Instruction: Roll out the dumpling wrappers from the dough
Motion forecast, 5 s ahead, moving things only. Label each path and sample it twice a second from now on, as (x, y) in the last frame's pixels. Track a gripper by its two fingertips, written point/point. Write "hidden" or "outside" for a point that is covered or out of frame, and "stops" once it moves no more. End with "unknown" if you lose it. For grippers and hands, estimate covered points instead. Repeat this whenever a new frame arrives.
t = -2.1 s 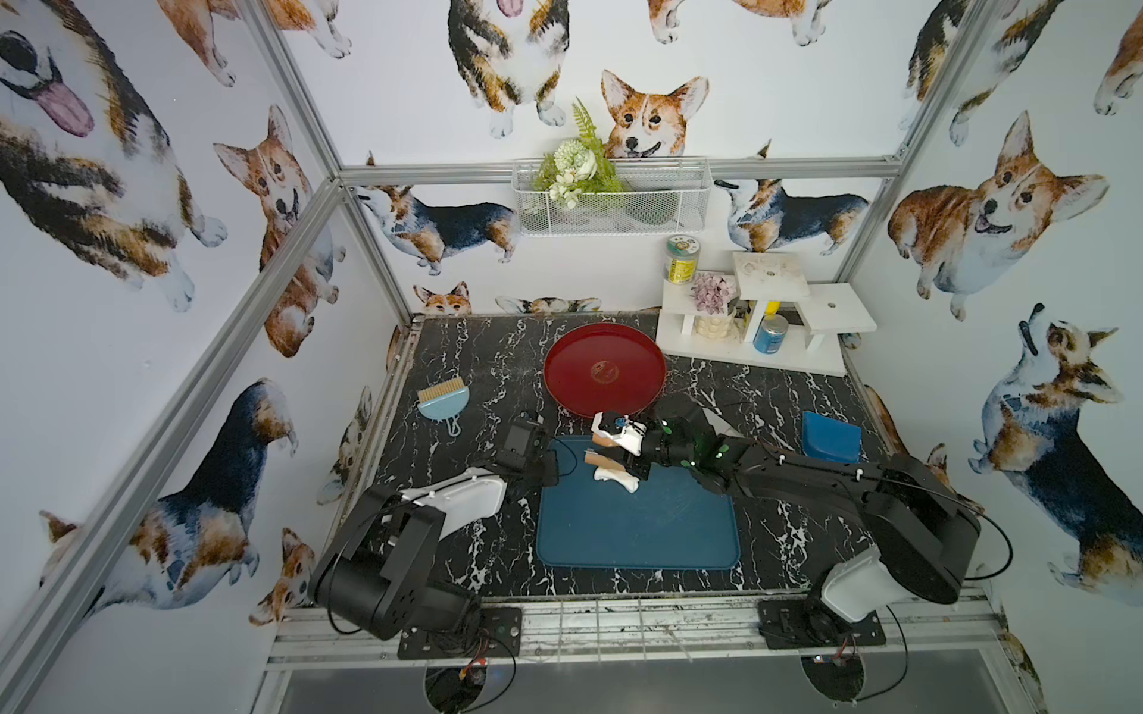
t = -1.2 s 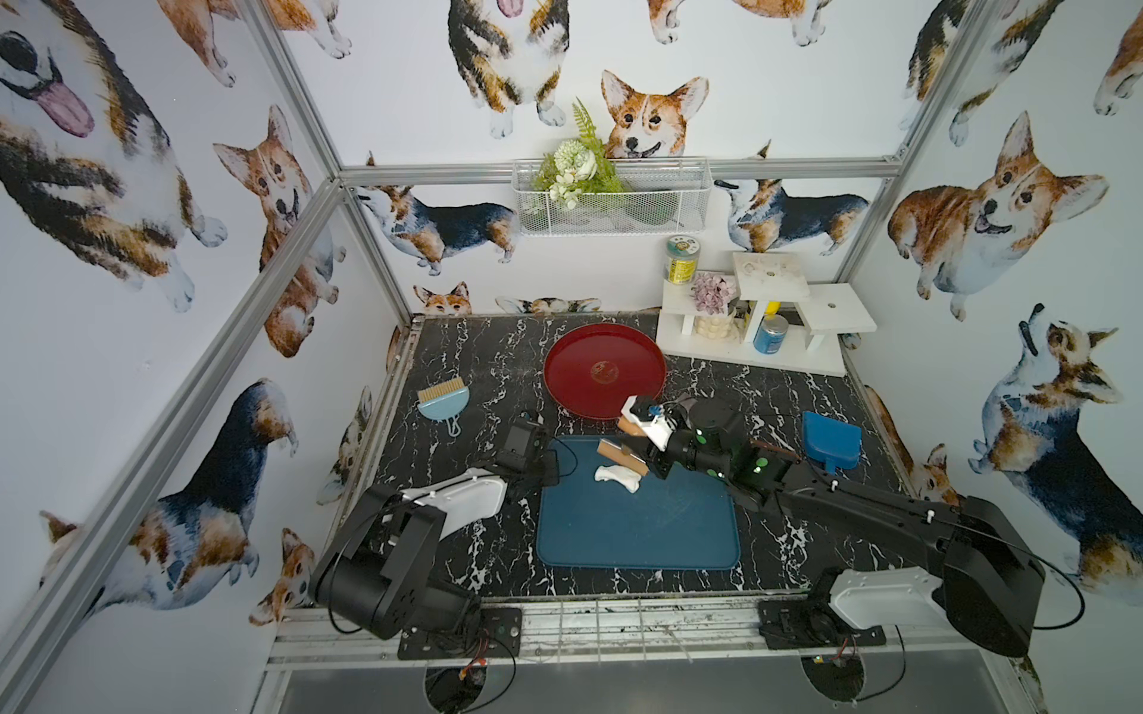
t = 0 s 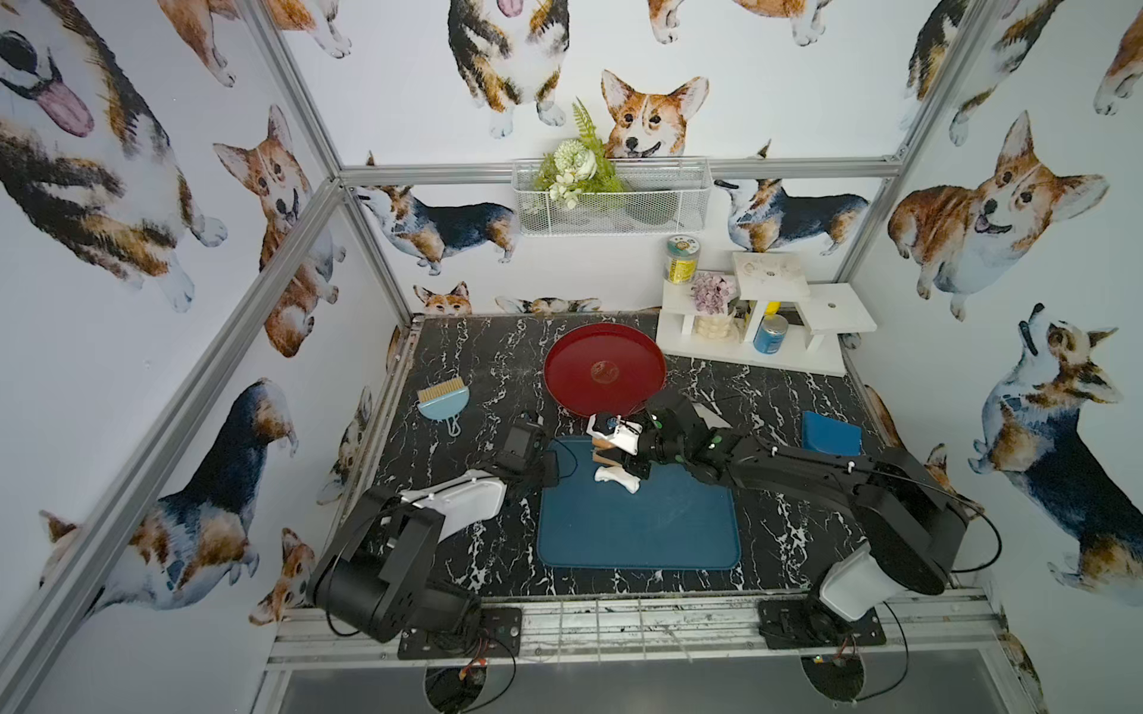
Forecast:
wooden double-ended roller: (609, 453) (618, 461) (627, 469) (646, 444) (643, 450) (632, 462) (629, 462) (647, 459) (656, 461) (655, 457) (641, 447)
robot's left gripper: (548, 465)/(549, 464) (551, 466)/(552, 466) (550, 465)/(552, 465) (537, 467)/(547, 465) (533, 465)/(553, 461) (523, 467)/(561, 460) (511, 470)/(552, 463) (511, 473)/(552, 466) (513, 474)/(554, 468) (514, 476)/(555, 470) (527, 477)/(560, 473)
robot's right gripper: (600, 455)/(603, 441) (613, 471)/(615, 456) (622, 468)/(625, 453) (649, 421)/(661, 415) (643, 430)/(654, 429) (643, 442)/(655, 442) (626, 441)/(639, 440) (658, 442)/(671, 441) (659, 448)/(671, 447) (658, 442)/(670, 441) (635, 429)/(647, 428)

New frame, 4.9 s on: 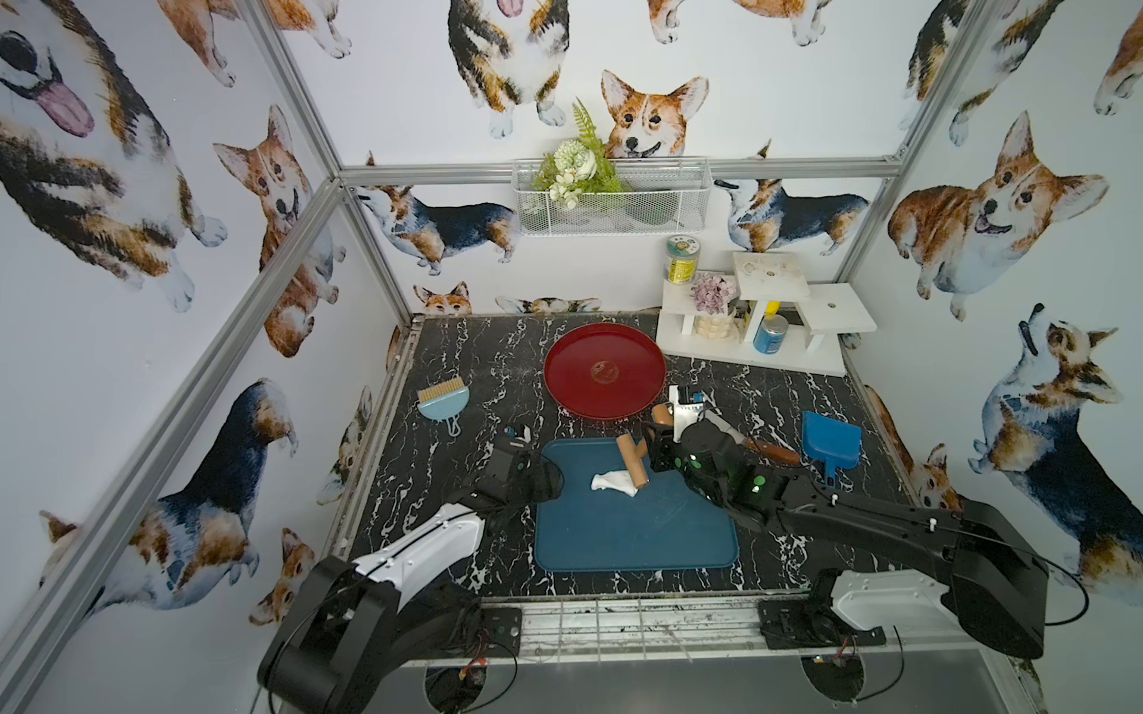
wooden double-ended roller: (645, 444) (627, 457) (621, 459) (638, 459) (645, 459) (657, 457) (622, 456) (598, 465) (617, 462) (643, 460) (644, 446)
robot's left gripper: (524, 476)/(559, 472) (537, 477)/(559, 474) (544, 477)/(550, 476) (549, 478)/(551, 478) (550, 478)/(552, 478) (550, 477)/(552, 476) (550, 476)/(552, 476) (550, 476)/(551, 476) (550, 476)/(551, 476) (550, 476)/(551, 476) (557, 467)/(559, 467)
robot's right gripper: (642, 425)/(655, 423) (625, 435)/(637, 434) (620, 439)/(633, 438) (642, 437)/(654, 436) (650, 441)/(662, 440) (652, 436)/(664, 434) (605, 434)/(618, 432) (589, 445)/(602, 444) (617, 440)/(630, 439) (642, 442)/(655, 441) (641, 435)/(653, 427)

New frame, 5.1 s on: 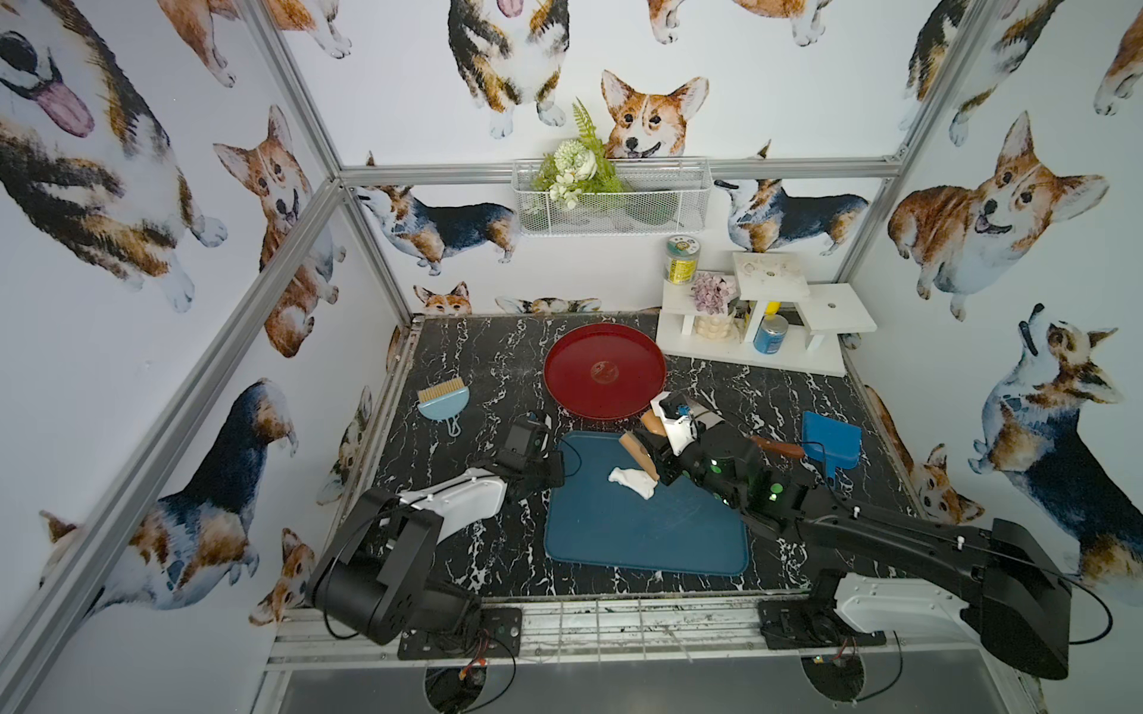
wooden double-ended roller: (645, 443) (640, 456) (642, 460) (642, 463) (642, 464) (640, 464) (636, 466) (634, 468) (633, 471) (633, 486) (648, 486)
white dough: (632, 480) (633, 481) (633, 481) (632, 483) (631, 484) (630, 486) (629, 487) (626, 489) (625, 495) (630, 512) (642, 509)
robot's right gripper: (637, 432)/(648, 423) (628, 450)/(636, 439) (632, 454)/(640, 443) (631, 455)/(639, 444) (630, 461)/(638, 451) (629, 462)/(638, 453) (625, 465)/(633, 455) (624, 466)/(633, 457) (625, 465)/(634, 457) (631, 487)/(639, 481) (640, 483)/(647, 478)

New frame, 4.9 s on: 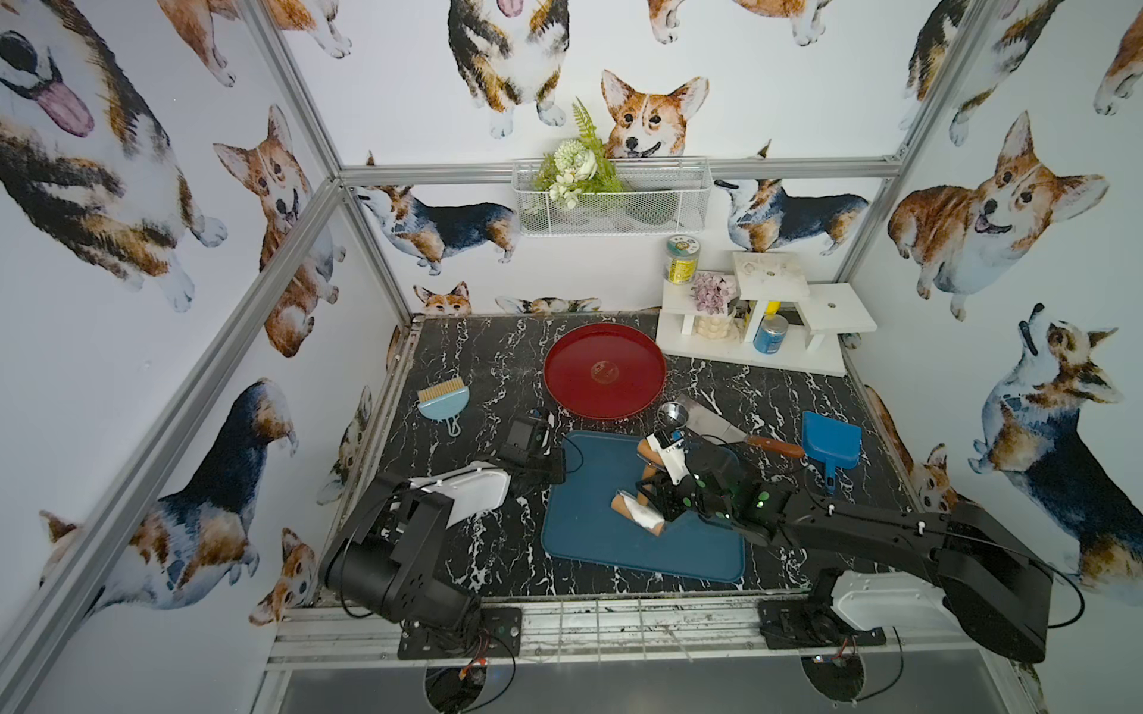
wooden double-ended roller: (645, 489) (660, 473) (670, 464) (671, 457) (666, 449) (657, 437) (655, 427) (659, 419) (661, 425) (663, 433) (663, 437)
robot's left gripper: (559, 464)/(560, 463) (559, 463)/(560, 463) (559, 463)/(560, 463) (545, 459)/(567, 457) (545, 430)/(583, 433) (572, 428)/(605, 443) (608, 428)/(632, 443) (630, 431)/(635, 433) (633, 432)/(639, 438) (631, 433)/(636, 440) (630, 440)/(634, 449)
robot's right gripper: (638, 485)/(646, 479) (653, 469)/(661, 465) (666, 460)/(676, 457) (666, 452)/(675, 448) (661, 446)/(669, 444) (656, 429)/(662, 429) (654, 420)/(659, 419) (658, 415)/(663, 412) (672, 419)/(681, 410) (686, 429)/(695, 413) (677, 430)/(683, 419)

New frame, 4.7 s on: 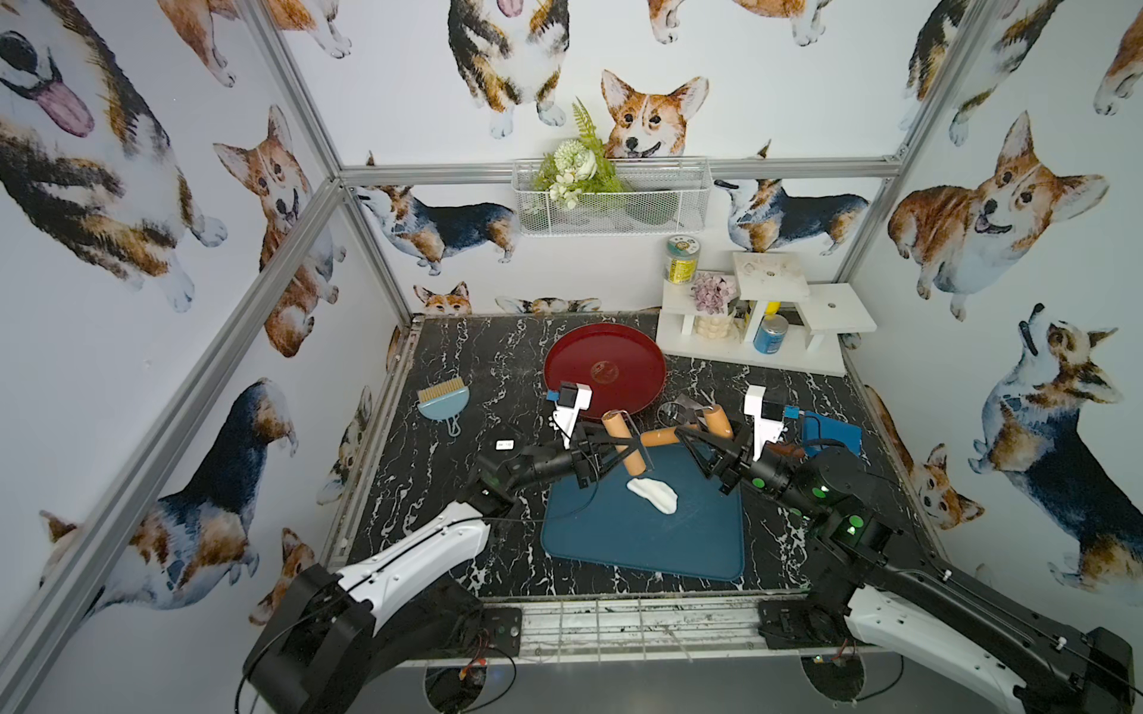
wooden double-ended roller: (664, 436) (662, 439) (660, 442) (667, 441) (683, 447) (678, 475) (671, 480) (669, 477) (677, 471) (667, 469) (657, 468)
robot's left gripper: (631, 437)/(636, 445) (629, 442)/(633, 450) (630, 444)/(634, 452) (609, 427)/(626, 443) (555, 438)/(592, 436) (538, 465)/(576, 462) (549, 469)/(575, 468) (558, 470)/(568, 470) (563, 470)/(564, 470) (558, 475)/(560, 475) (552, 477)/(554, 477)
robot's right gripper: (677, 429)/(686, 414) (675, 432)/(680, 422) (673, 437)/(676, 427) (679, 426)/(686, 420) (686, 431)/(697, 429) (674, 466)/(686, 464) (670, 466)/(682, 465) (680, 455)/(692, 455) (673, 457)/(685, 457) (675, 452)/(687, 451) (660, 456)/(672, 455)

